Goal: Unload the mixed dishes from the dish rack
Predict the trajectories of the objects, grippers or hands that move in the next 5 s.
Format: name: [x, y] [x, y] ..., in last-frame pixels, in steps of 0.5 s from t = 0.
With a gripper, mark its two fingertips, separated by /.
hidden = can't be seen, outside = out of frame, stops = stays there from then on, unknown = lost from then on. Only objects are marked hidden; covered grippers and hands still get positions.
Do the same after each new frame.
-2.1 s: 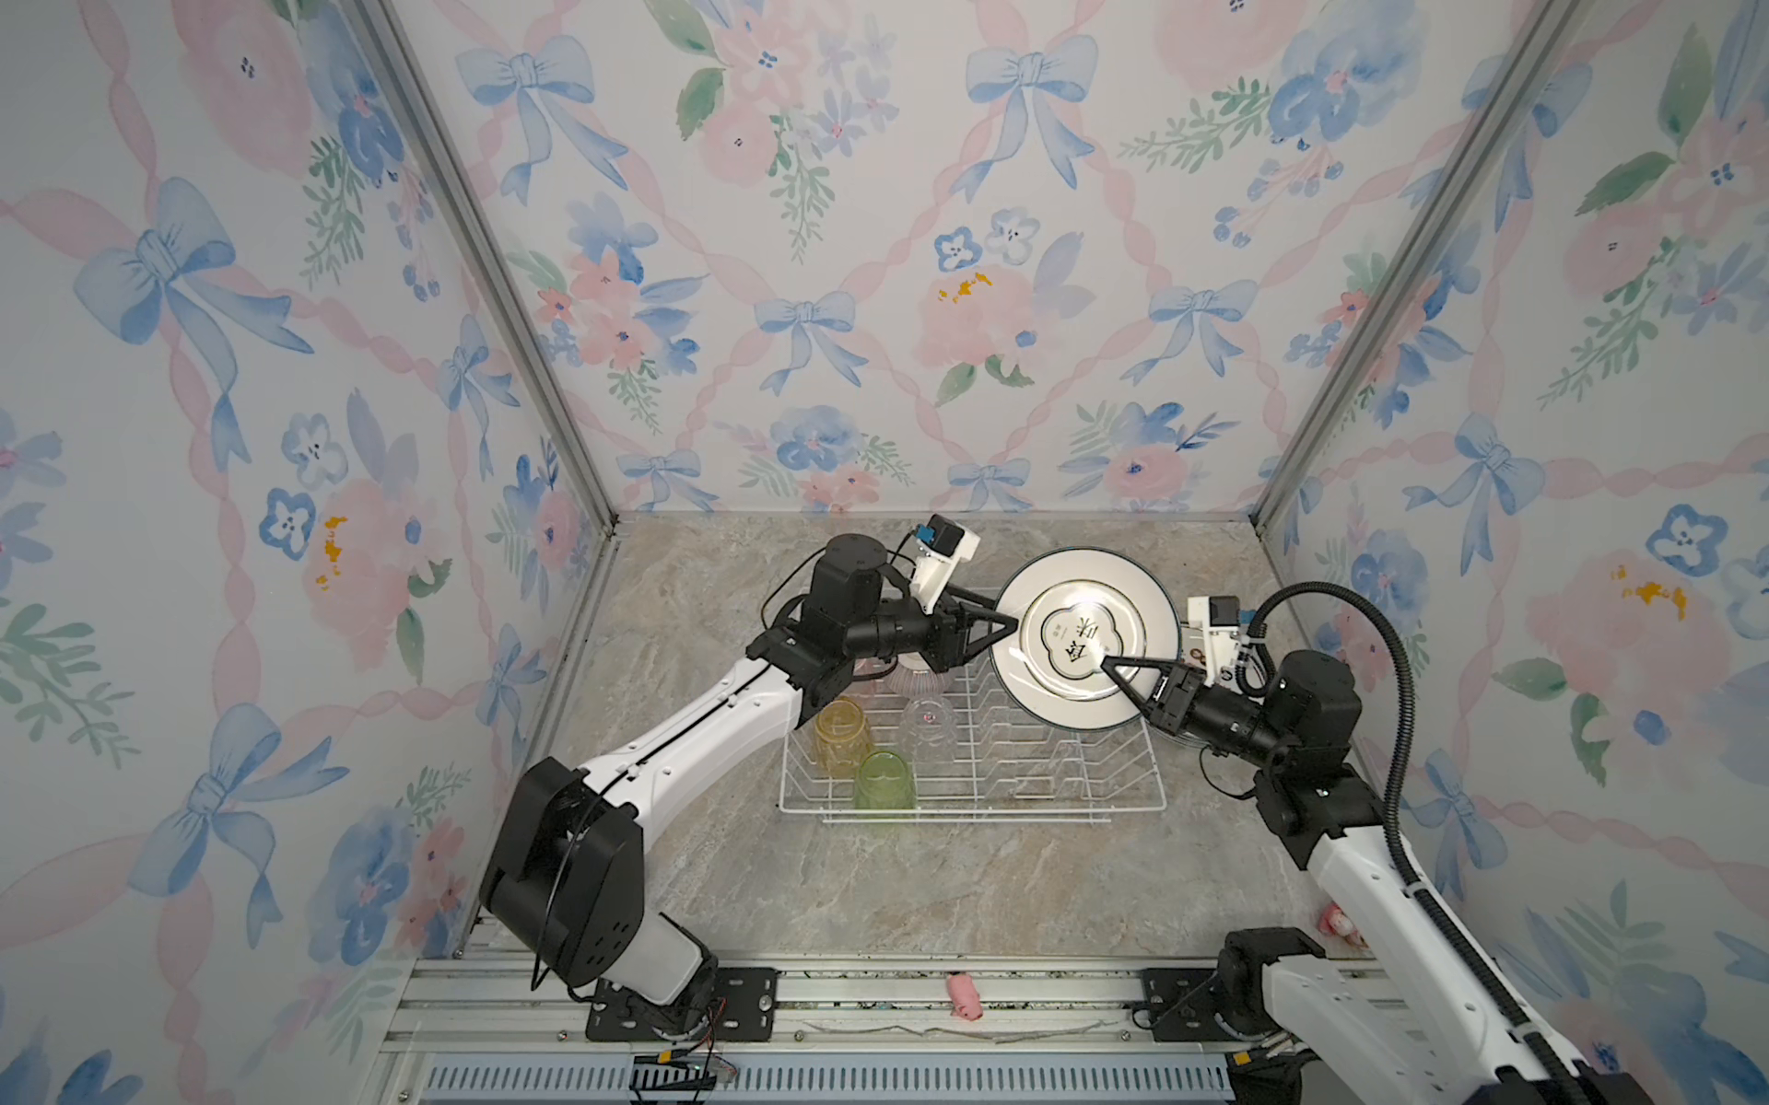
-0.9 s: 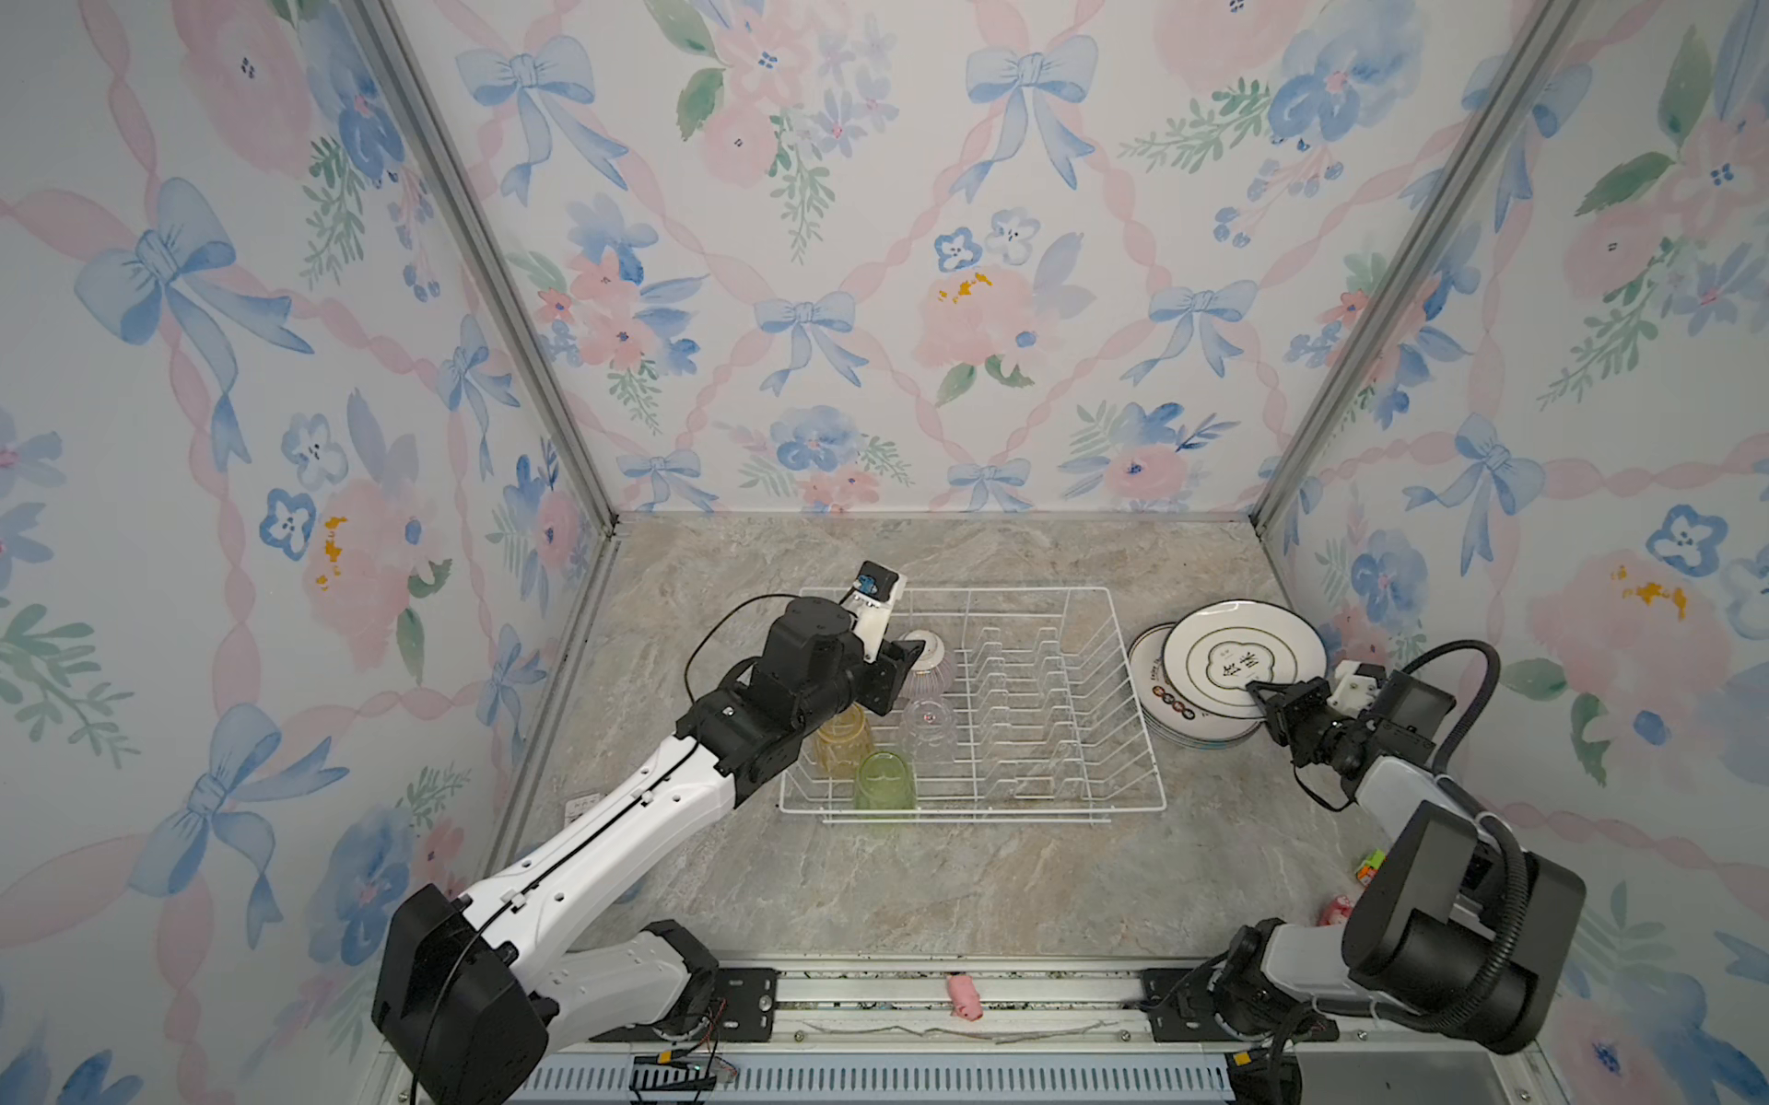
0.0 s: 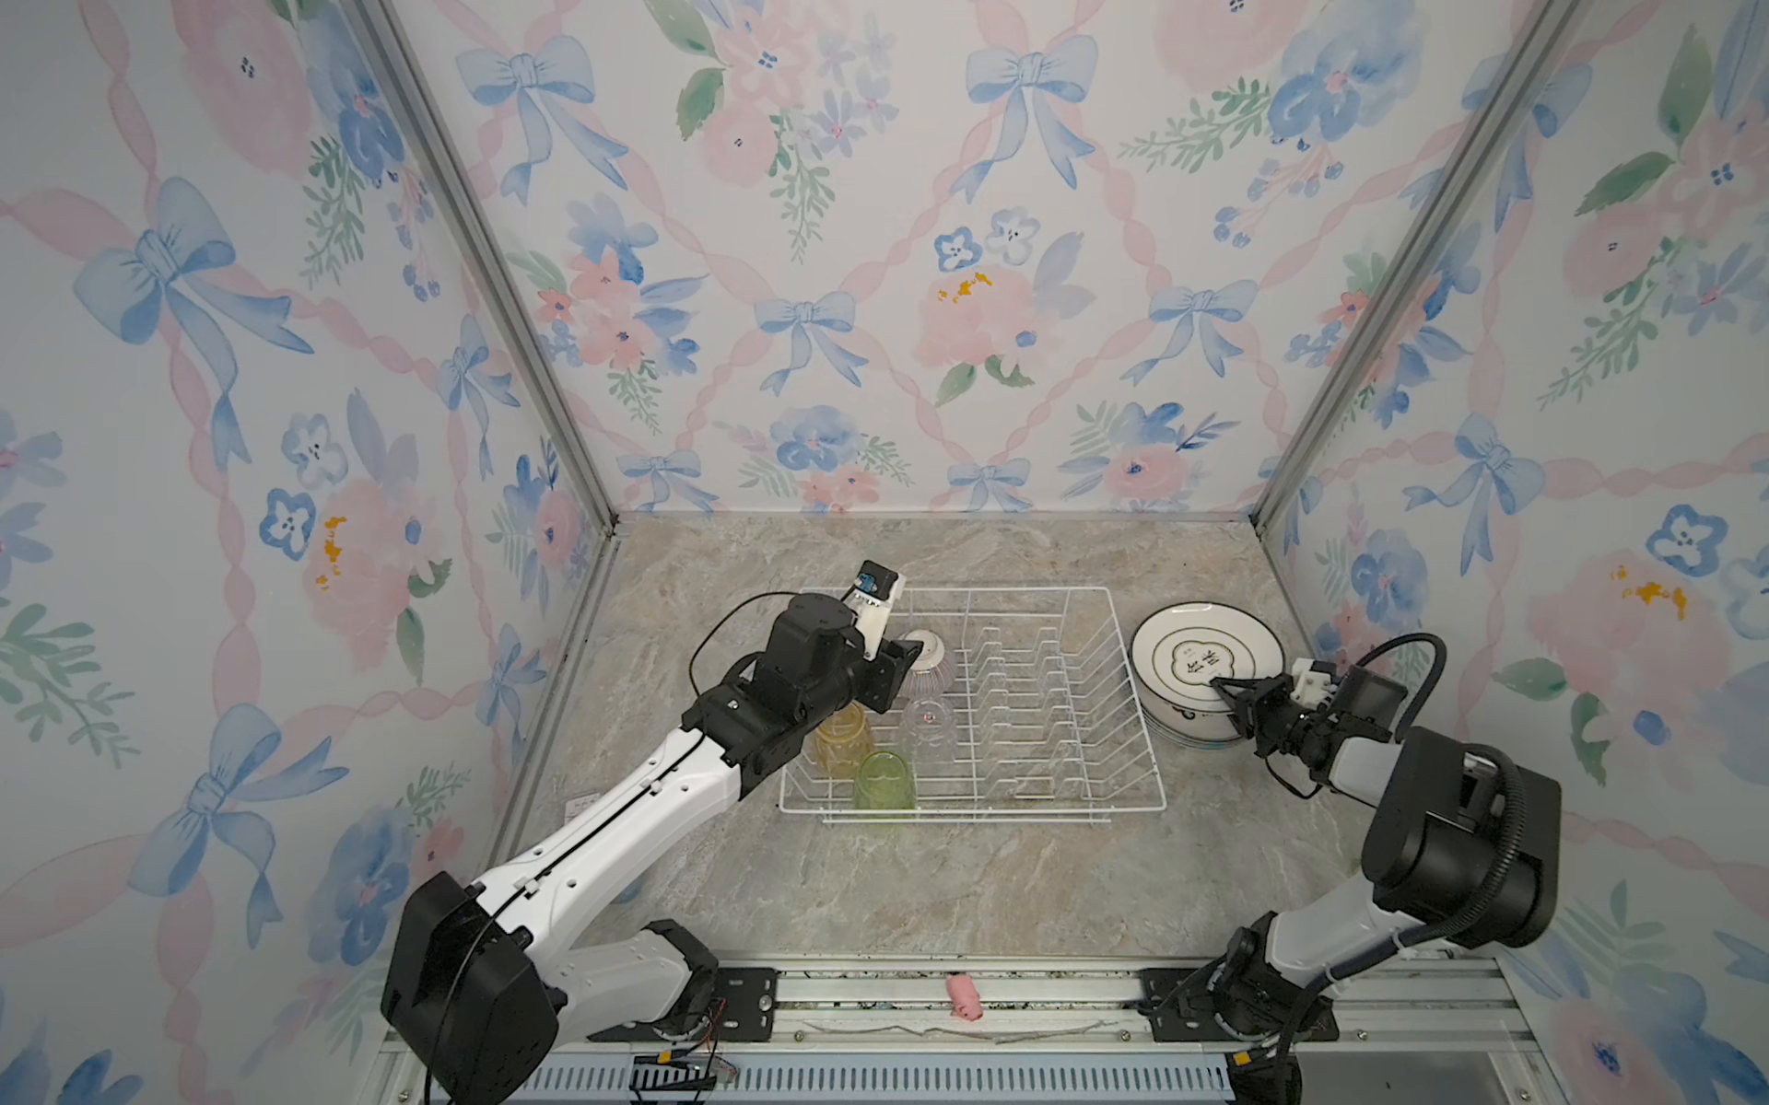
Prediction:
robot's left gripper: [886, 630]/[916, 645] [883, 632]/[913, 648] [878, 634]/[909, 650] [876, 637]/[906, 652] [871, 637]/[902, 652] [867, 639]/[898, 655] [817, 645]/[840, 651] [793, 666]/[805, 667] [795, 674]/[798, 674] [797, 670]/[801, 671] [780, 669]/[786, 669]
robot's right gripper: [1212, 681]/[1213, 687] [1206, 687]/[1209, 703] [1206, 689]/[1214, 716] [1206, 690]/[1222, 724] [1205, 698]/[1231, 732] [1210, 717]/[1242, 753] [1201, 681]/[1236, 702] [1143, 700]/[1169, 710] [1119, 705]/[1137, 711] [1109, 700]/[1128, 706] [1104, 700]/[1124, 706]

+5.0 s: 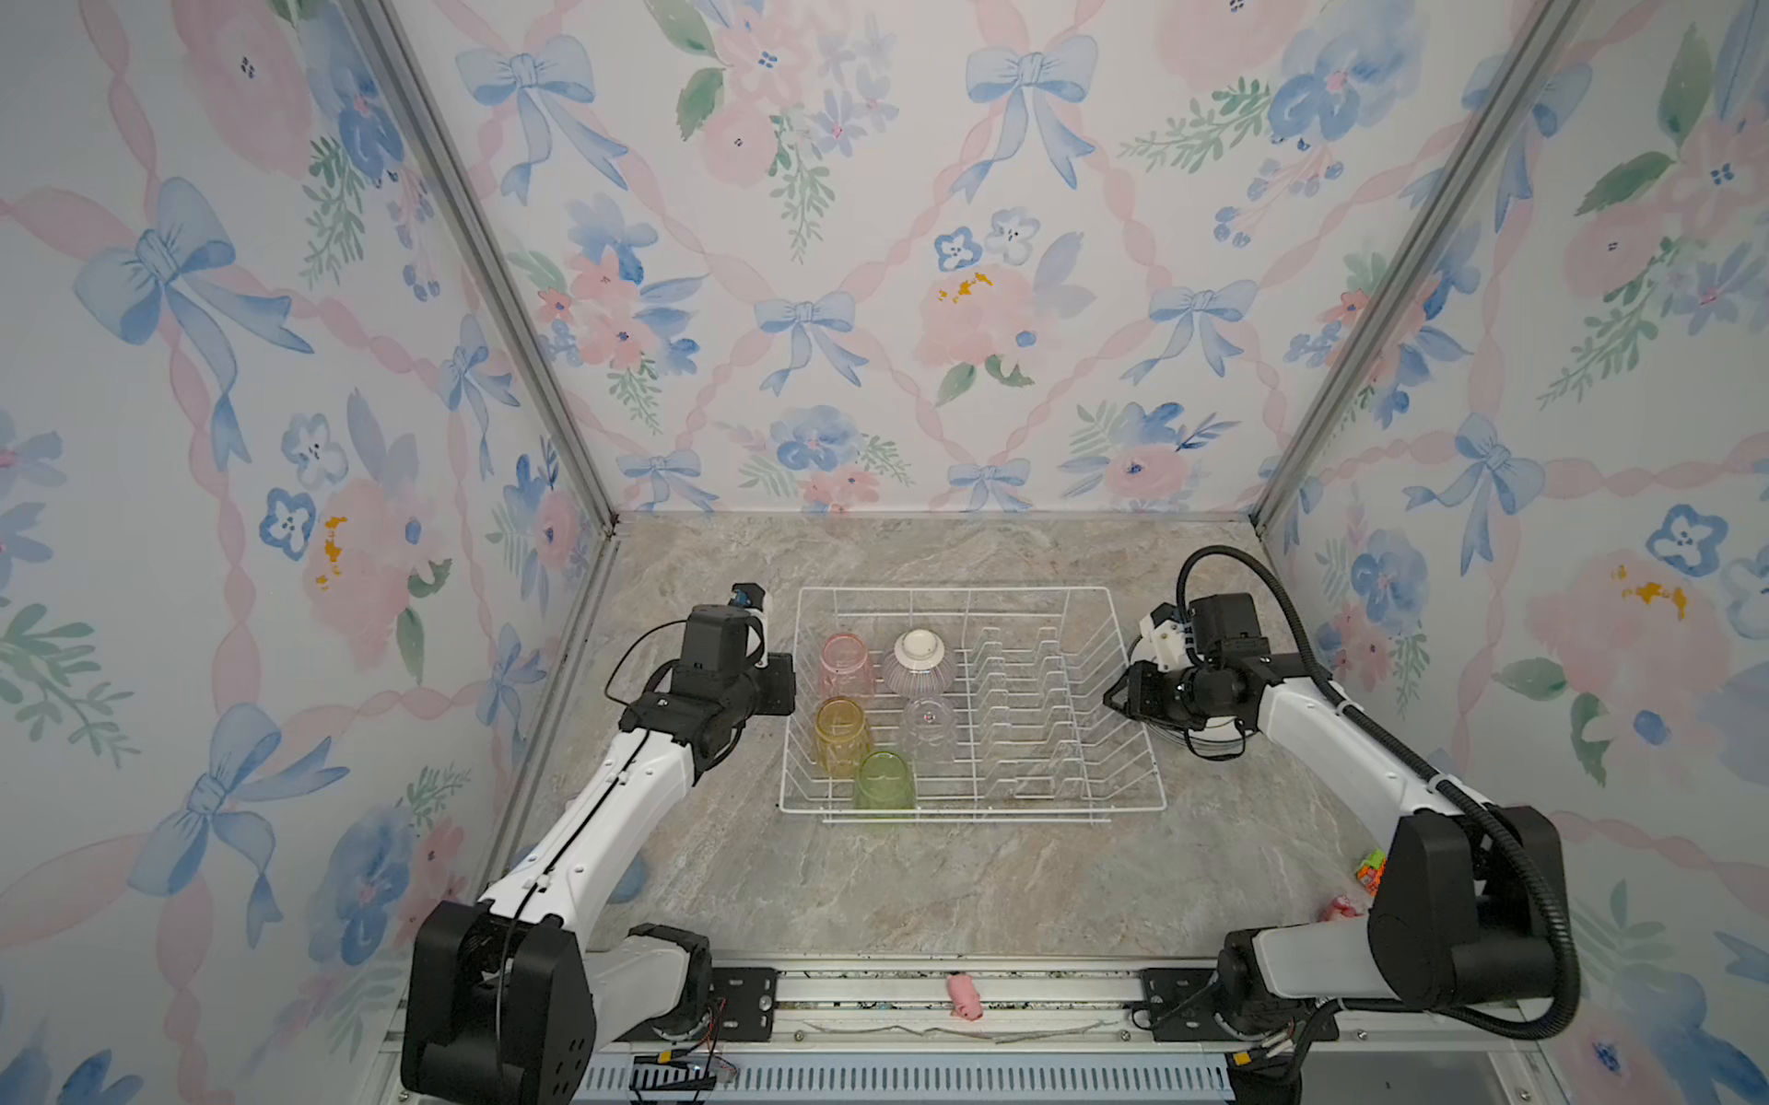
robot's left gripper: [780, 669]/[786, 669] [788, 669]/[794, 669] [794, 664]/[796, 664] [791, 653]/[793, 653] [788, 645]/[789, 645] [783, 646]/[793, 646] [771, 612]/[779, 612] [807, 615]/[813, 616] [848, 631]/[850, 631] [856, 619]/[857, 619] [834, 624]/[835, 625]
robot's right gripper: [1104, 700]/[1124, 706] [1103, 697]/[1123, 702] [1100, 694]/[1116, 699] [1104, 689]/[1107, 690] [1095, 673]/[1099, 674] [1083, 657]/[1109, 663] [1112, 644]/[1128, 647] [1136, 641]/[1137, 642] [1137, 650]/[1138, 650] [1124, 656]/[1125, 656] [1111, 653]/[1112, 653]

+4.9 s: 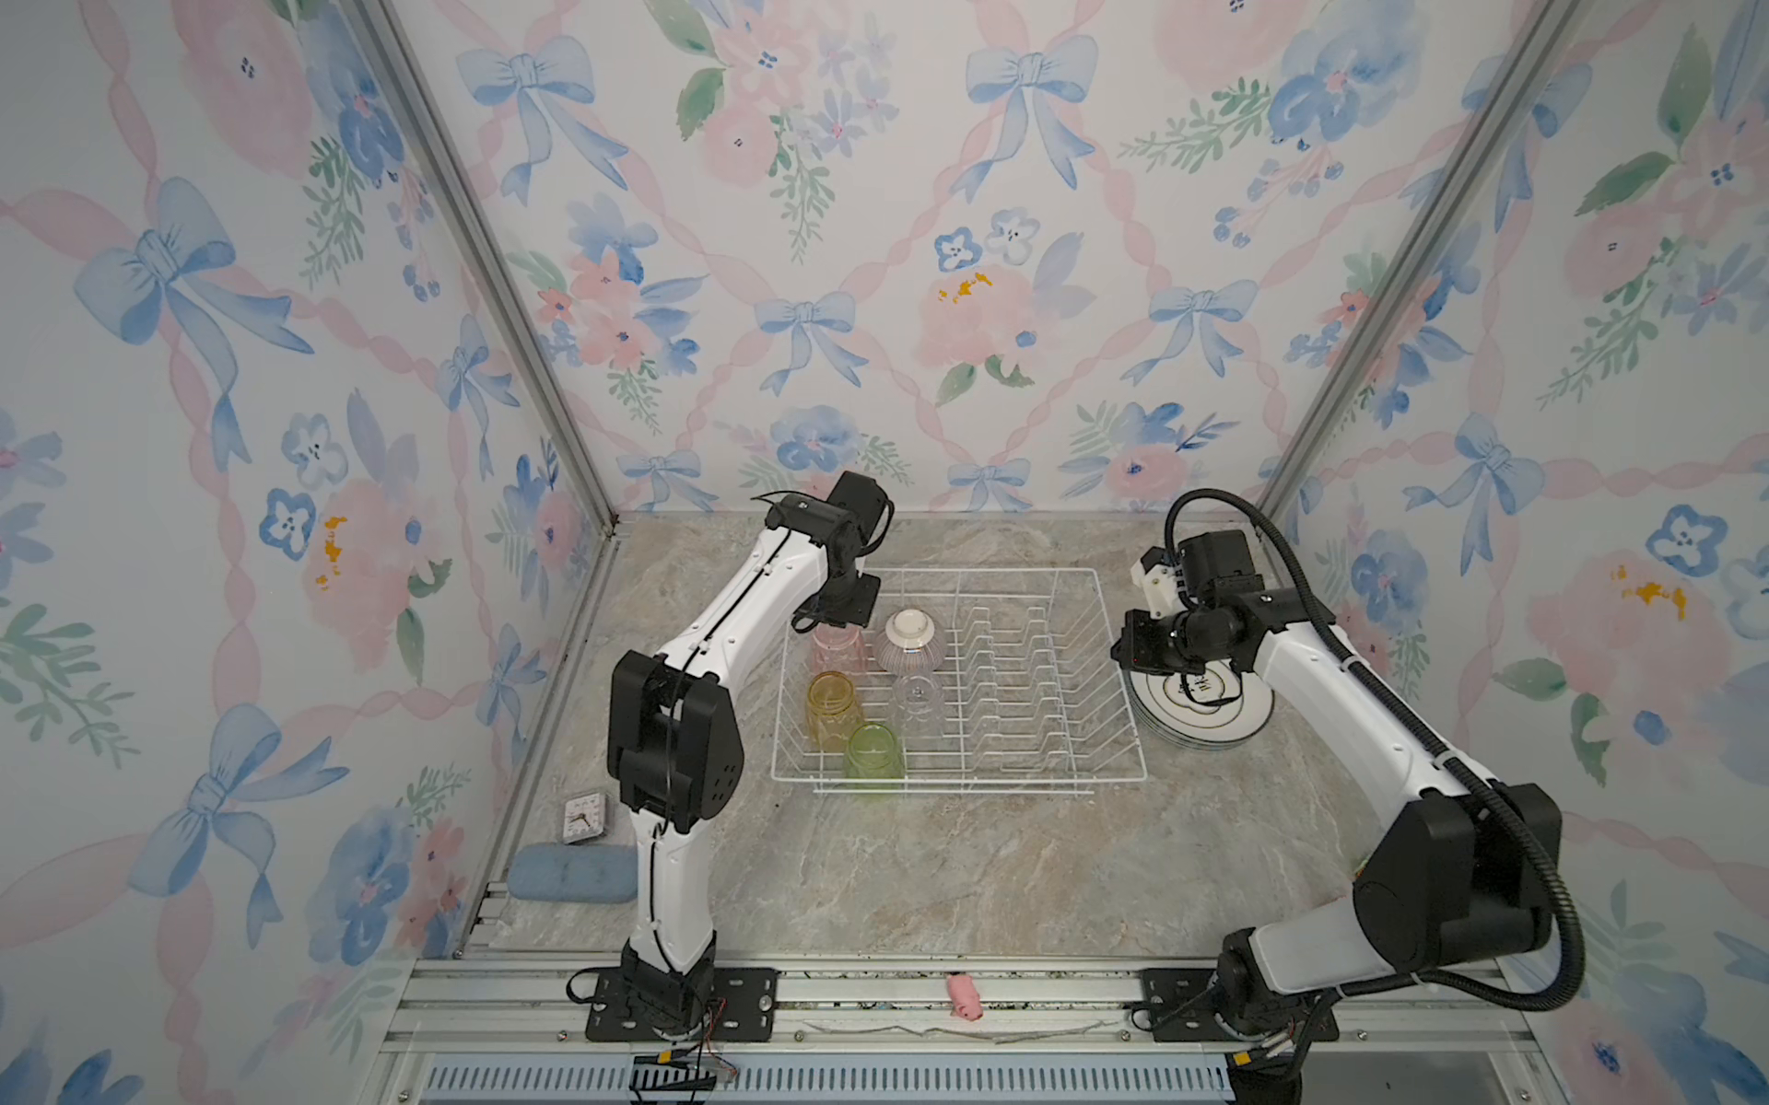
robot's left gripper: [840, 619]/[841, 619] [815, 630]/[817, 630] [805, 627]/[807, 628] [809, 625]/[810, 626] [808, 642]/[834, 649] [846, 655]/[902, 679] [879, 663]/[941, 697] [885, 683]/[941, 714] [891, 685]/[945, 715] [899, 686]/[931, 702] [897, 680]/[931, 696]
robot's right gripper: [1113, 654]/[1113, 654] [1095, 651]/[1096, 651] [1090, 649]/[1091, 649] [1088, 651]/[1089, 651] [1076, 667]/[1097, 668] [1052, 669]/[1083, 667] [1053, 672]/[1084, 670] [1057, 677]/[1089, 675] [1063, 676]/[1095, 674] [1061, 675]/[1092, 674] [1039, 684]/[1065, 685]

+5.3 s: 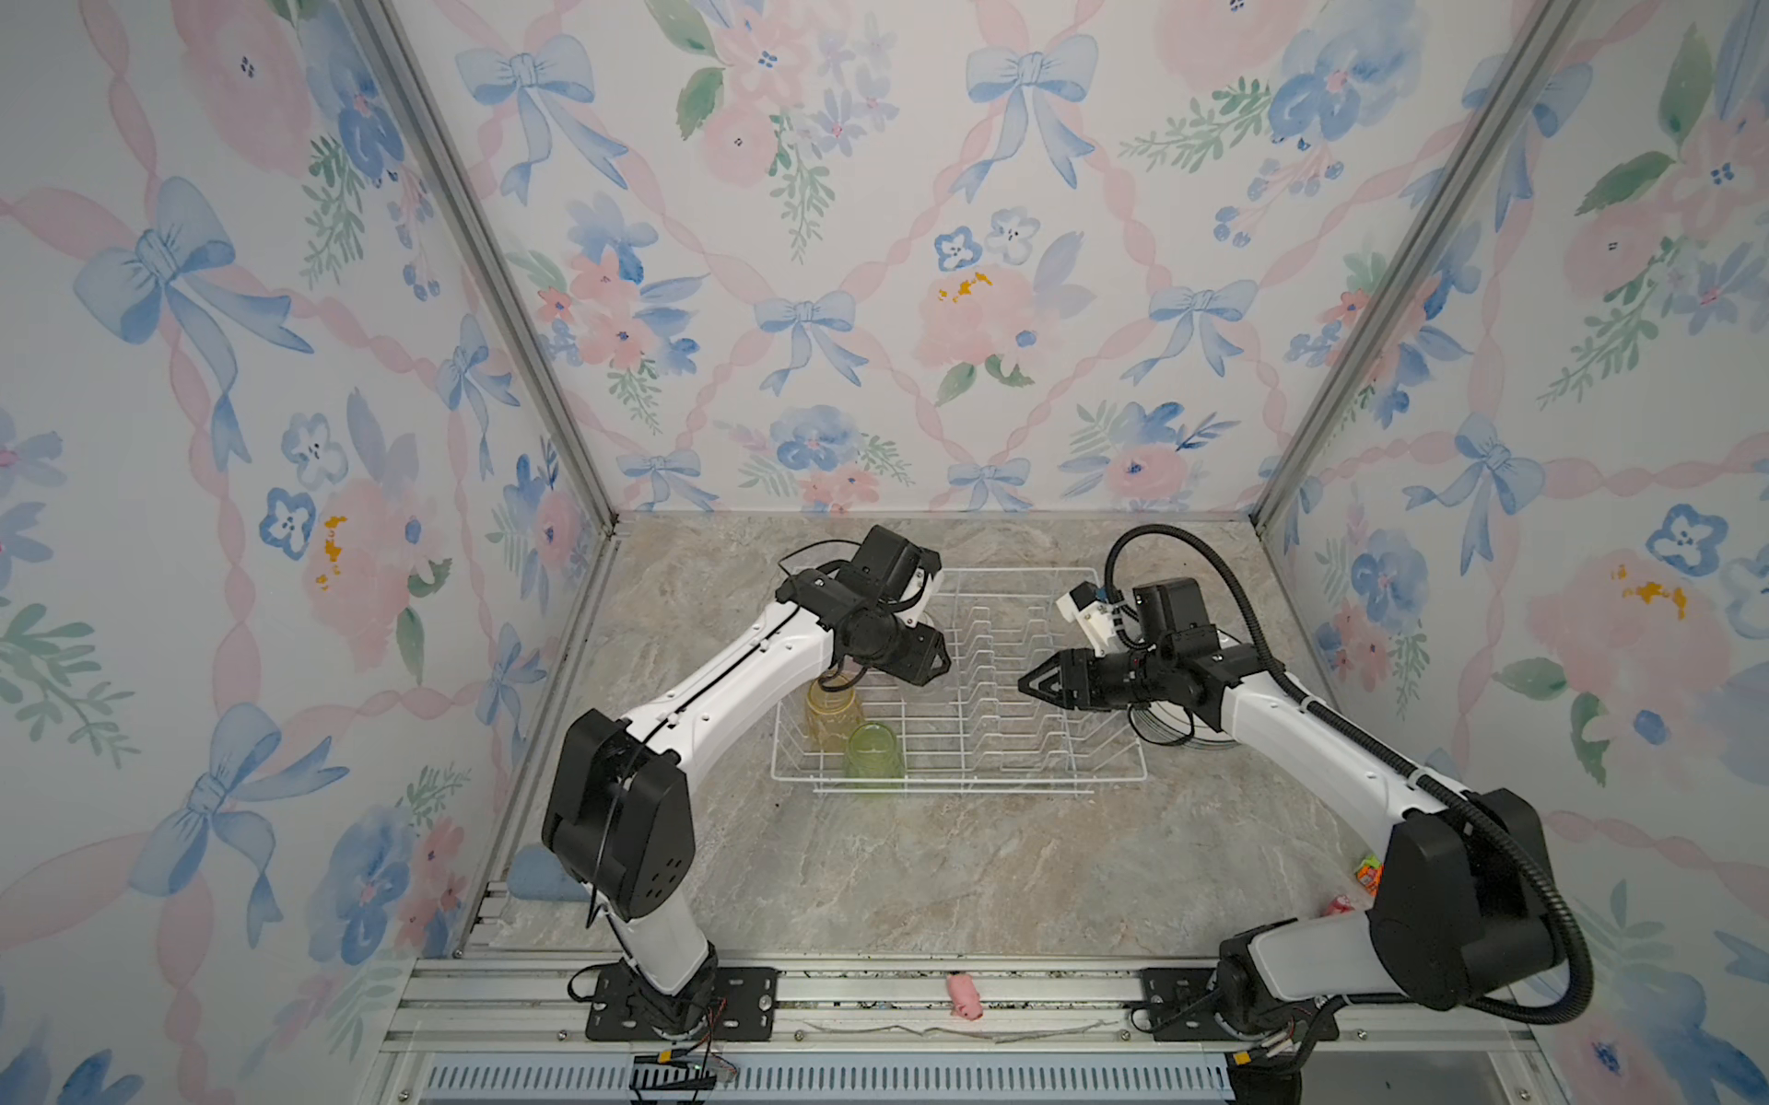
clear glass cup: [932, 666] [959, 652] [976, 643] [985, 635] [992, 638] [1055, 678] hidden hidden hidden hidden hidden
robot's left gripper: [903, 652]/[937, 665] [931, 636]/[961, 649] [954, 632]/[978, 643] [965, 625]/[983, 635] [953, 630]/[986, 651] [908, 636]/[953, 660] [856, 649]/[911, 666] [847, 665]/[905, 682] [844, 666]/[902, 684] stops
robot's right gripper: [1021, 685]/[1040, 688] [1005, 675]/[1013, 678] [996, 657]/[998, 659] [997, 647]/[995, 646] [995, 650]/[994, 650] [1046, 671]/[1047, 670] [1134, 821]/[1137, 820] [1134, 859]/[1137, 857] [1108, 856]/[1111, 854] [1092, 853]/[1095, 852] [1075, 857]/[1106, 843]

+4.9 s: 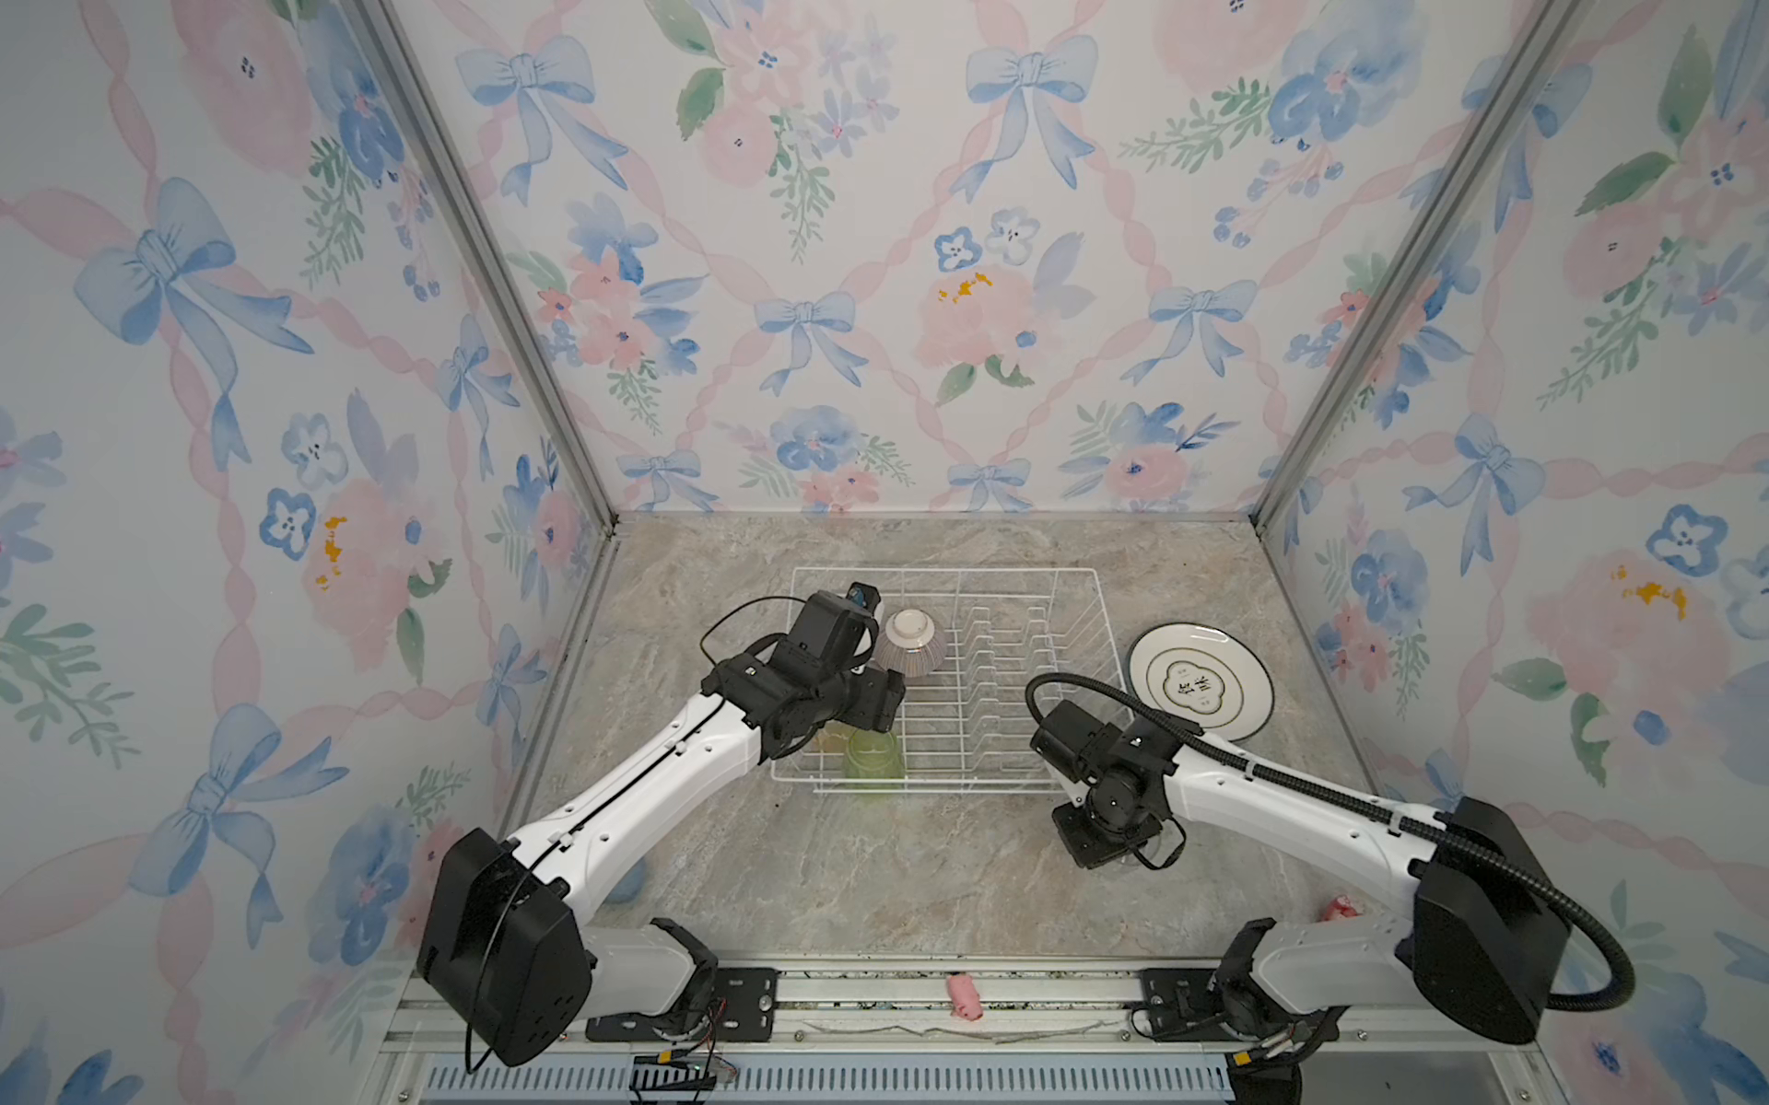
green cup: [874, 754] [874, 754] [874, 754] hidden hidden [874, 754] [876, 749] [892, 735] [918, 718] [945, 700] [958, 688]
robot's left gripper: [838, 674]/[897, 692] [828, 691]/[884, 709] [840, 718]/[900, 743] [842, 739]/[904, 762] [842, 742]/[903, 763] [853, 744]/[897, 759] [854, 738]/[898, 754] [862, 715]/[903, 728] [894, 688]/[928, 699] [921, 676]/[948, 689] [942, 669]/[960, 680]
robot's right gripper: [1080, 854]/[1100, 846] [1062, 841]/[1113, 817] [1056, 818]/[1112, 789] [1051, 798]/[1107, 770] [1045, 783]/[1099, 756] [1047, 782]/[1099, 757] [1005, 766]/[1048, 746] [974, 755]/[998, 745] [966, 740]/[979, 735] [967, 724]/[975, 720] [968, 700]/[970, 698]

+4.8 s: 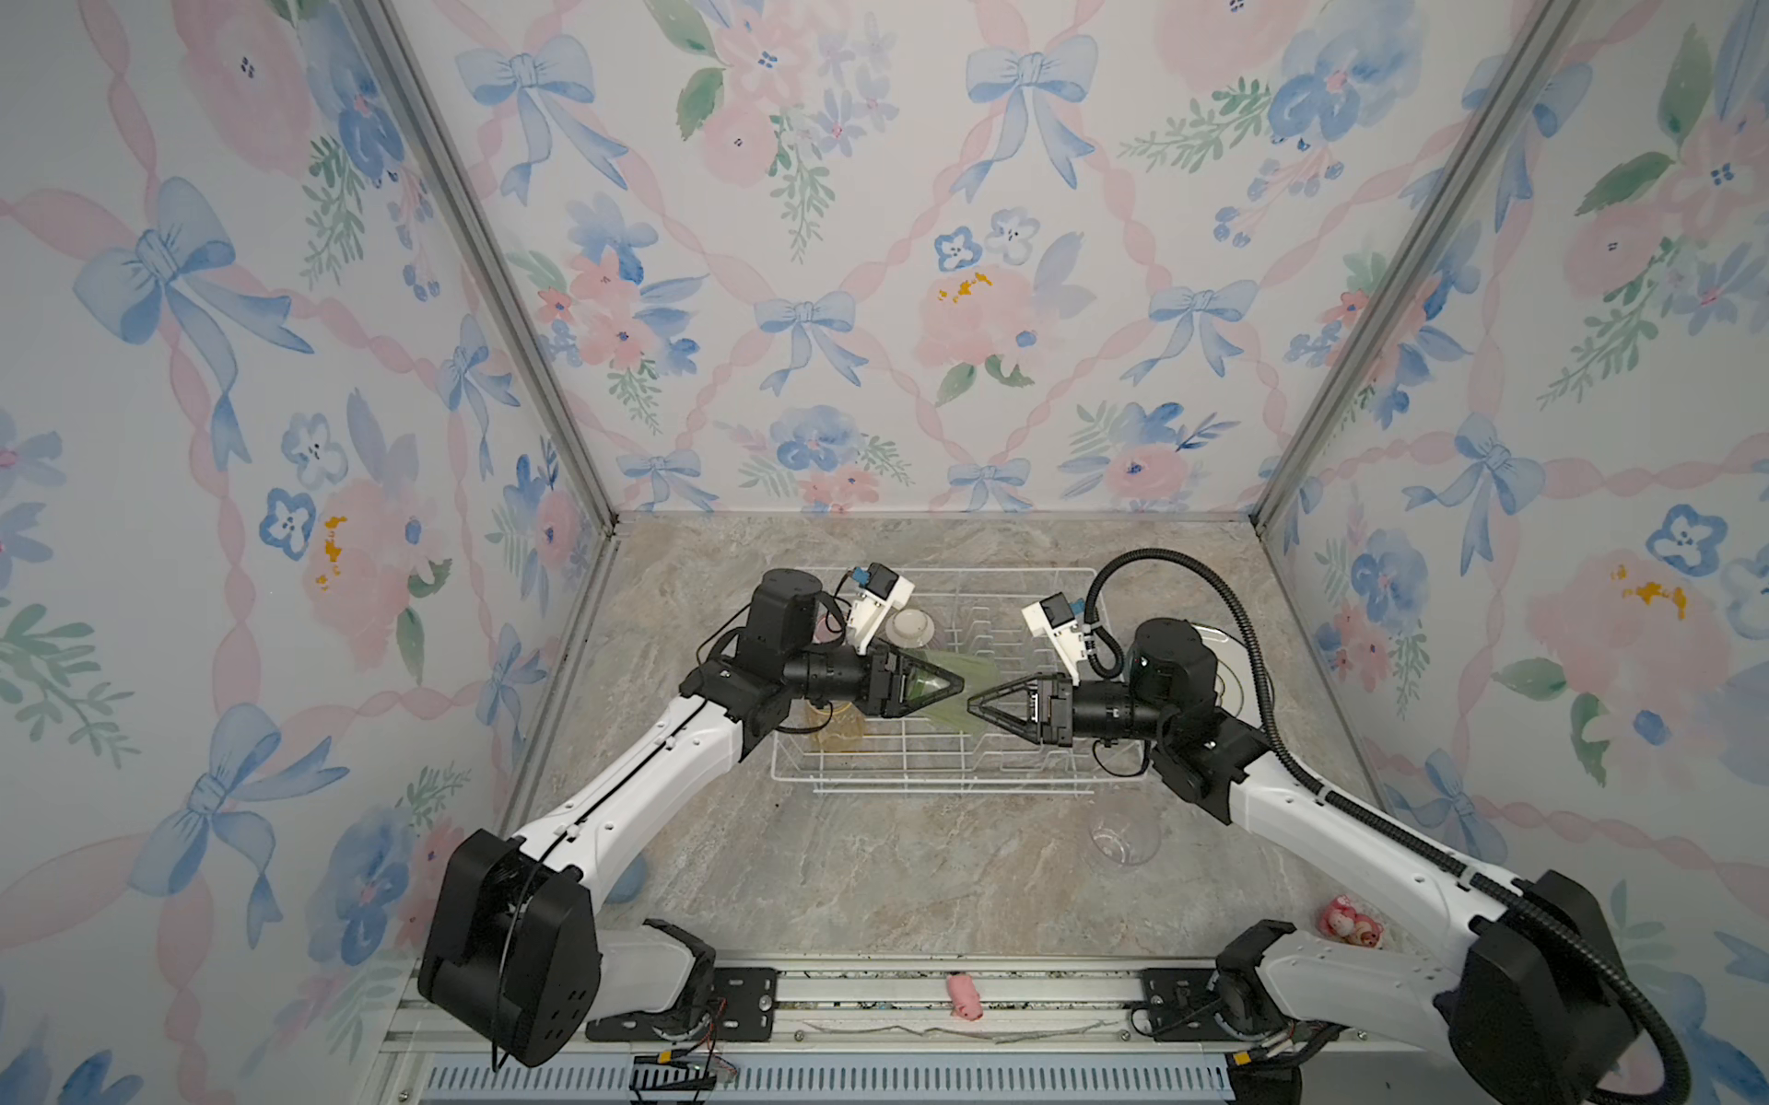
green cup: [956, 691] [962, 682] [966, 690] [986, 735] [1014, 815] hidden hidden [1053, 840] stops
amber cup: [832, 710] [832, 710] [832, 710] [832, 710] hidden hidden [832, 710] [832, 710] [835, 710] [842, 708] [871, 687]
robot's left gripper: [935, 674]/[955, 685] [948, 666]/[961, 677] [940, 661]/[962, 681] [893, 650]/[934, 675] [853, 677]/[908, 694] [816, 683]/[880, 698] [810, 691]/[873, 705] [806, 690]/[869, 704] [811, 699]/[869, 713] [816, 700]/[858, 711] [841, 677]/[883, 685]
robot's right gripper: [968, 706]/[972, 702] [966, 697]/[966, 695] [962, 696]/[962, 695] [986, 738]/[988, 736] [1016, 853]/[1018, 850] [1027, 884]/[1029, 881] [1027, 874]/[1030, 871] [1009, 882]/[1041, 846] [989, 866]/[1027, 824] [993, 853]/[1032, 814] [970, 786]/[999, 761]

